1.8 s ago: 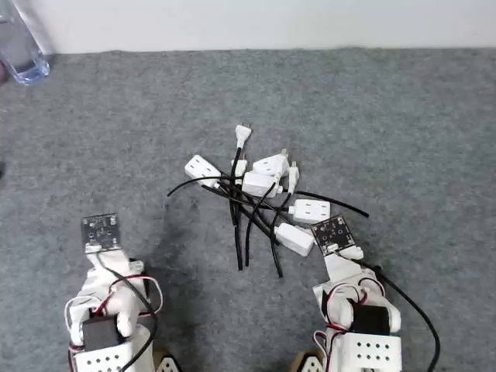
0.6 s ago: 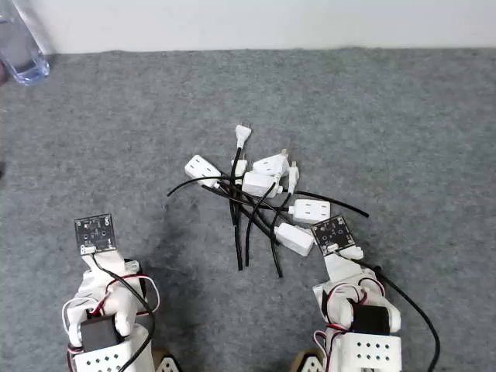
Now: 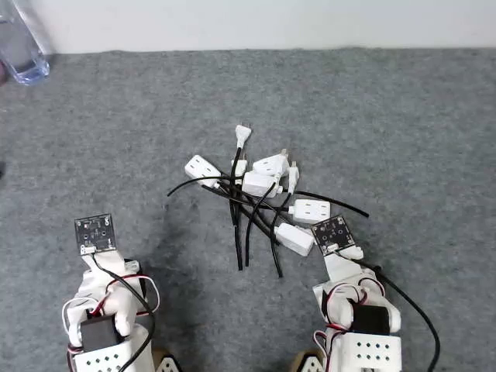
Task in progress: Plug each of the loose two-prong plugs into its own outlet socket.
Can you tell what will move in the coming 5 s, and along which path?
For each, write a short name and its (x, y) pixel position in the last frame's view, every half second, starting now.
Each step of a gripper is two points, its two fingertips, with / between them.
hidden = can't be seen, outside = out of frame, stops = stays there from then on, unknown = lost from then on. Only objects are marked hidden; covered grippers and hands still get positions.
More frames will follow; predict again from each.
left gripper: (118, 283)/(126, 281) (118, 283)/(126, 281) (118, 283)/(126, 281) (118, 283)/(126, 281) (119, 281)/(127, 280) (124, 261)/(131, 259) (129, 215)/(135, 214) (108, 176)/(113, 175) (109, 180)/(126, 180) (116, 179)/(155, 181) (119, 150)/(161, 154)
right gripper: (335, 285)/(378, 268) (335, 285)/(378, 268) (335, 285)/(378, 268) (335, 285)/(378, 268) (335, 285)/(378, 268) (335, 275)/(380, 259) (335, 250)/(383, 235) (348, 213)/(400, 204) (358, 206)/(414, 198) (358, 193)/(416, 188) (358, 167)/(420, 167)

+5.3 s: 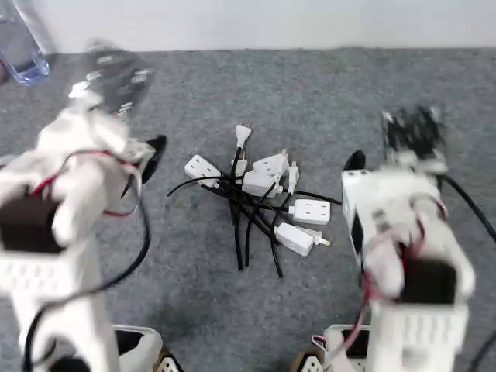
white outlet socket: (202, 170) (202, 170) (202, 170) (202, 170) (202, 170) (202, 171) (203, 171) (205, 173) (211, 177) (223, 186) (223, 186)
white two-prong plug: (243, 136) (243, 136) (243, 136) (243, 136) (243, 136) (243, 136) (243, 136) (242, 136) (243, 136) (252, 139) (252, 139)
white two-prong plug: (281, 166) (281, 166) (281, 166) (281, 166) (281, 166) (281, 166) (281, 166) (281, 166) (285, 167) (292, 168) (292, 169)
white two-prong plug: (313, 236) (313, 236) (313, 236) (313, 236) (313, 236) (313, 236) (313, 236) (314, 236) (320, 240) (330, 246) (330, 246)
left gripper: (120, 132)/(164, 137) (136, 133)/(168, 157) (143, 139)/(160, 164) (169, 146)/(177, 179) (184, 150)/(185, 182) (184, 153)/(185, 183) (190, 158)/(185, 187) (197, 161)/(189, 187) (203, 165)/(194, 189) (201, 167)/(190, 192) (156, 148)/(156, 182)
right gripper: (358, 151)/(422, 155) (337, 174)/(384, 170) (308, 194)/(341, 189) (316, 195)/(346, 190) stops

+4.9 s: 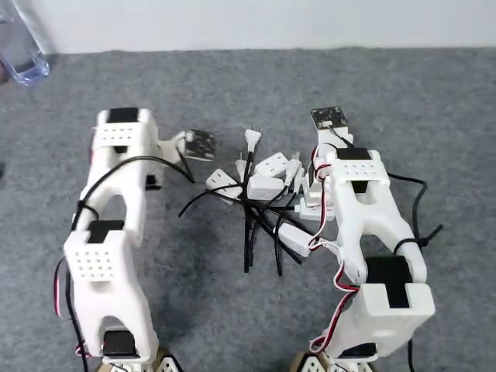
white outlet socket: (294, 239) (294, 239) (294, 239) (294, 239) (294, 239) (286, 233) (275, 225) hidden hidden hidden (146, 213)
white two-prong plug: (330, 246) (330, 246) (330, 246) hidden hidden hidden hidden hidden hidden (323, 258) (323, 258)
left gripper: (160, 151)/(157, 187) (139, 136)/(156, 163) (70, 203)/(101, 206) (80, 215)/(111, 217) (87, 222)/(118, 223) (85, 223)/(116, 225) (81, 225)/(113, 227) outside outside outside outside
right gripper: (317, 194)/(344, 191) (315, 198)/(344, 191) (295, 226)/(327, 203) (291, 237)/(319, 215) (289, 246)/(310, 226) (283, 243)/(297, 224) (255, 232)/(267, 212) (211, 227)/(219, 206) (167, 222)/(170, 199) (142, 224)/(145, 196) (130, 171)/(166, 91)

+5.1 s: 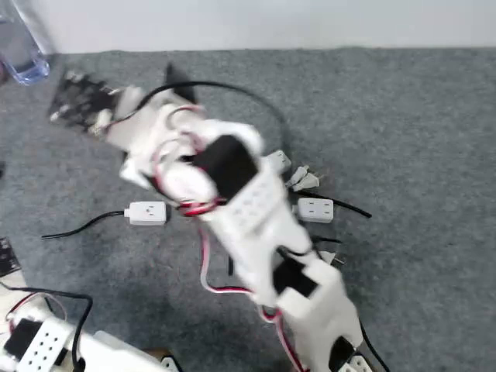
white outlet socket: (313, 210) (313, 210) (313, 210) (313, 210) (313, 210) (313, 210) (313, 210) (313, 210) (313, 210) (316, 212) (321, 216)
white two-prong plug: (297, 177) (297, 177) (297, 177) (297, 177) (297, 177) (297, 177) (297, 177) (297, 177) (300, 178) (309, 181) (318, 176)
white two-prong plug: (307, 182) (307, 182) (307, 182) (307, 182) (307, 182) (307, 182) (307, 182) (307, 182) (309, 184) (317, 188) (324, 184)
left gripper: outside (89, 248)/(122, 248) (148, 206)/(172, 230) (191, 190)/(207, 219) (224, 189)/(236, 219) (220, 191)/(233, 219) (159, 215)/(181, 232) (92, 253)/(121, 250) (92, 260)/(120, 255) stops
right gripper: (126, 157)/(171, 65) (318, 167)/(376, 112) (345, 220)/(390, 195) (348, 236)/(388, 229) (369, 236)/(408, 237) (364, 222)/(408, 210) (340, 189)/(385, 166) (309, 173)/(342, 168) (293, 179)/(319, 175) (303, 185)/(320, 183) (312, 182)/(326, 179)

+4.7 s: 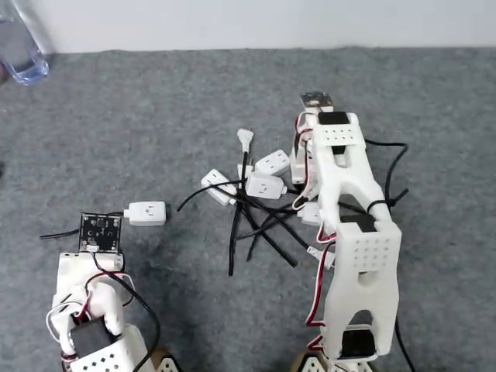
white two-prong plug: (313, 182) (321, 172) (325, 167) hidden hidden hidden (463, 211) stops
white two-prong plug: (320, 189) (327, 180) (332, 174) hidden hidden hidden (468, 215) stops
right gripper: (308, 187)/(322, 184) (314, 179)/(329, 175) (351, 172)/(364, 170) (424, 186)/(436, 188) (460, 211)/(473, 216) (456, 209)/(475, 212) (416, 212)/(440, 205) (357, 262)/(376, 240) (336, 273)/(347, 247) (317, 269)/(332, 247) (319, 264)/(330, 251)

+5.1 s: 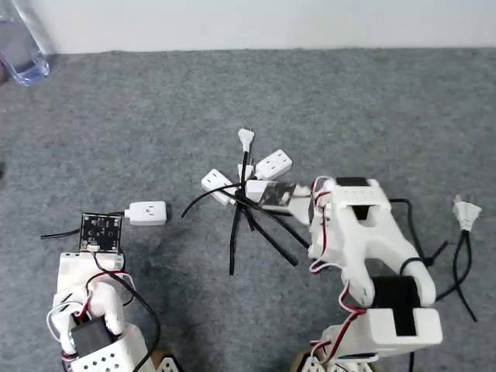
white two-prong plug: (468, 215) (468, 215) (468, 215) hidden hidden hidden hidden (480, 212) stops
white two-prong plug: (325, 258) (347, 253) (385, 242) (443, 231) (456, 233) (463, 234) (463, 234) hidden (461, 234) stops
left gripper: (93, 260)/(121, 256) (93, 260)/(121, 256) (93, 260)/(121, 256) (93, 260)/(121, 256) (93, 260)/(121, 256) (93, 260)/(121, 256) (93, 260)/(121, 256) (93, 260)/(121, 256) (79, 239)/(109, 234) (109, 230)/(141, 237) (147, 208)/(181, 228)
right gripper: (321, 263)/(330, 253) (344, 257)/(353, 247) (381, 246)/(391, 237) (437, 234)/(449, 228) (450, 235)/(462, 230) (455, 236)/(472, 231) (440, 224)/(462, 219) (393, 190)/(417, 178) (374, 204)/(399, 187) (356, 235)/(394, 208) (353, 264)/(404, 237)

